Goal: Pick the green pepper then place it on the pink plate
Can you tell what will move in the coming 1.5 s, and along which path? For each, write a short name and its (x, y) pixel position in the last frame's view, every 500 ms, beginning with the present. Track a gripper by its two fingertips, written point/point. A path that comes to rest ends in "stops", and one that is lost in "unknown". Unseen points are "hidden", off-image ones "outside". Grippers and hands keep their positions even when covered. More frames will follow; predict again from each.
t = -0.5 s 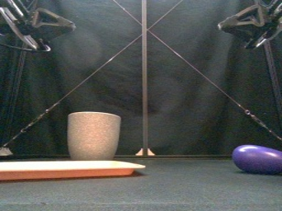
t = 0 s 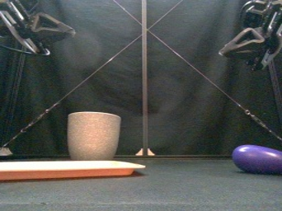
left gripper: (75, 32)/(74, 34) (74, 36)/(73, 39) (73, 40)/(72, 43) (72, 44)/(71, 47)
right gripper: (219, 52)/(221, 55) (222, 62)/(225, 84) (233, 96)/(246, 115) (245, 130)/(266, 147)

